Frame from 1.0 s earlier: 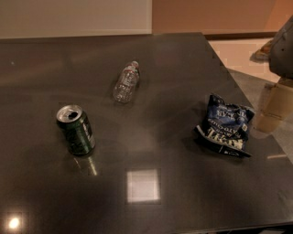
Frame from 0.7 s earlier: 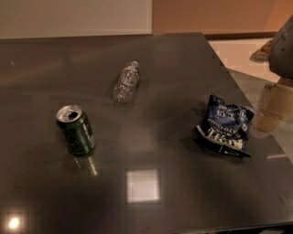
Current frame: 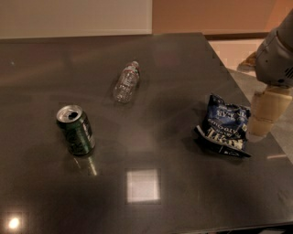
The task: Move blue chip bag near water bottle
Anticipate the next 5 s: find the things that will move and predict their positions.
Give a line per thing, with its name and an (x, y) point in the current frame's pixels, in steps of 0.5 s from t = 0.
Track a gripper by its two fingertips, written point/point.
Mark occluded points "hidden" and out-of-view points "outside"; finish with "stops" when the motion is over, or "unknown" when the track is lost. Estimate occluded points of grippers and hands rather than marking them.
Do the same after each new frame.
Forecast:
blue chip bag: (225, 127) (225, 127) (225, 127) (224, 127) (222, 126) (214, 118) (206, 110) (195, 103) (179, 96) (169, 91) (163, 89)
robot gripper: (239, 68)/(253, 138) (226, 81)/(247, 146) (214, 94)/(241, 154) (209, 103)/(237, 156) (206, 113)/(227, 150) (199, 108)/(214, 136) (193, 103)/(202, 122) (183, 98)/(188, 110) (169, 90)/(174, 102) (160, 86)/(164, 98) (154, 83)/(159, 95)

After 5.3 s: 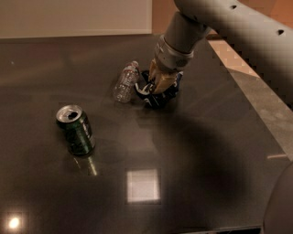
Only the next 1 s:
blue chip bag: (159, 87) (157, 88) (156, 93)
robot gripper: (150, 82)/(155, 93) (147, 82)/(153, 94) (144, 83)/(155, 97)

